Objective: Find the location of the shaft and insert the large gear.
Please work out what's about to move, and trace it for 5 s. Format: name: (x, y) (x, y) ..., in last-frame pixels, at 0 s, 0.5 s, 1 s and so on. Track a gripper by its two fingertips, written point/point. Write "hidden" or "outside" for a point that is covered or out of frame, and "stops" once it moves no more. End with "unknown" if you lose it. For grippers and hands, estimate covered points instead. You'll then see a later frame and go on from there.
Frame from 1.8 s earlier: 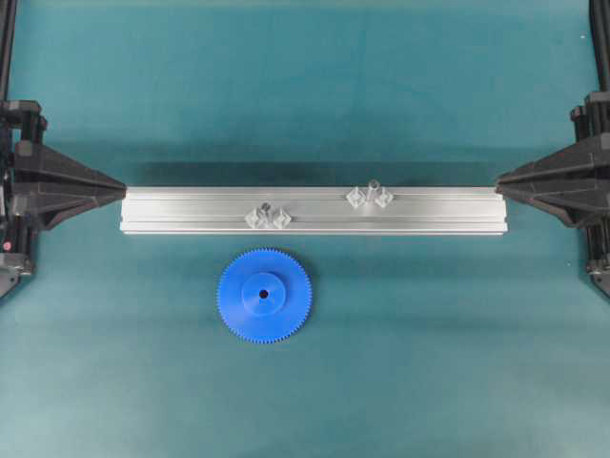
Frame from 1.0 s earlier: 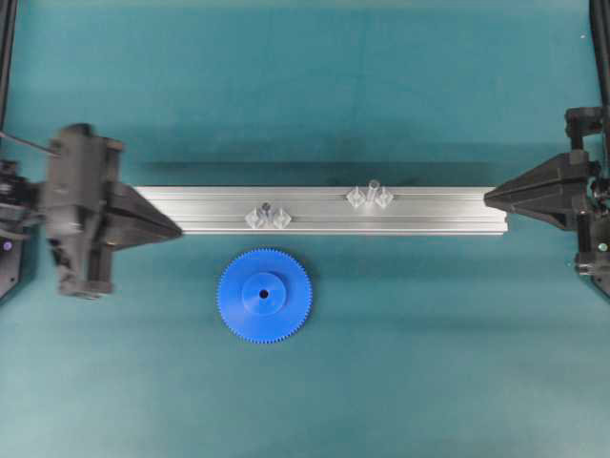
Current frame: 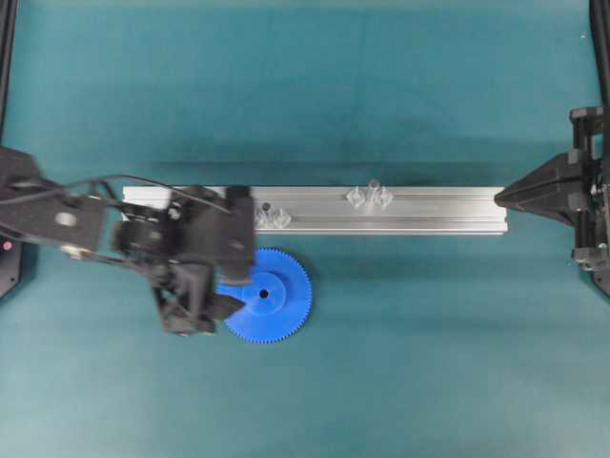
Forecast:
large blue gear: (264, 296) (264, 296) (264, 296) (264, 296) (264, 296) (264, 296) (264, 296) (269, 300) (275, 295) (291, 259) (329, 211)
left gripper: (248, 278)/(245, 304) (260, 271)/(255, 313) (267, 269)/(261, 317) (267, 272)/(261, 315) (267, 273)/(261, 315) (266, 274)/(262, 315) (265, 274)/(263, 315) (270, 279)/(267, 320) (277, 274)/(271, 315) (296, 237)/(285, 280) (335, 188)/(322, 234)
right gripper: (495, 196)/(495, 201) (500, 196)/(500, 201) (504, 196)/(504, 201) (506, 196)/(506, 201) (507, 196)/(507, 201) (507, 196)/(507, 201) (507, 196)/(507, 201) (509, 196)/(509, 201) (511, 196)/(511, 201) (514, 195)/(514, 201) (518, 194)/(518, 199)

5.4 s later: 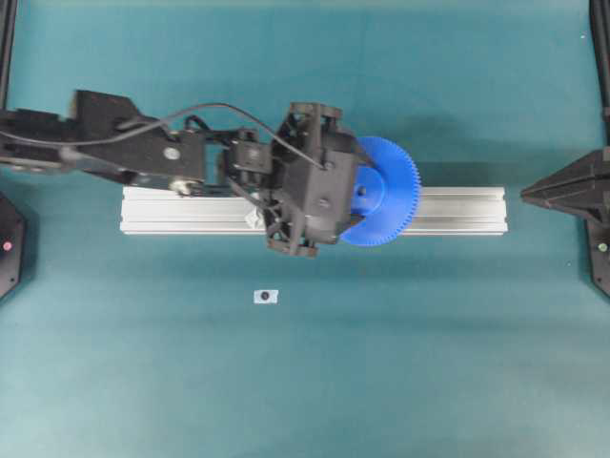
large blue gear: (366, 191) (375, 186) (376, 186) (377, 185) (377, 185) (377, 185) (377, 184) (372, 192) stops
left gripper: (368, 166)/(359, 216) (376, 161)/(370, 206) (377, 161)/(371, 205) (379, 160)/(372, 205) (381, 159)/(374, 204) (379, 158)/(374, 203) (377, 158)/(375, 202) (373, 166)/(374, 209) (371, 167)/(374, 210) stops

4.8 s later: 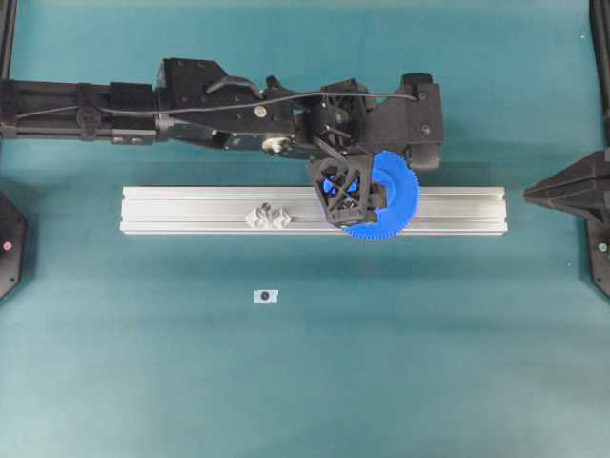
left gripper: (370, 167)/(376, 212) (367, 164)/(378, 217) (364, 160)/(379, 214) (355, 155)/(370, 208) (347, 151)/(360, 202) (338, 146)/(350, 197) (306, 146)/(317, 198) (297, 152)/(308, 204) stops

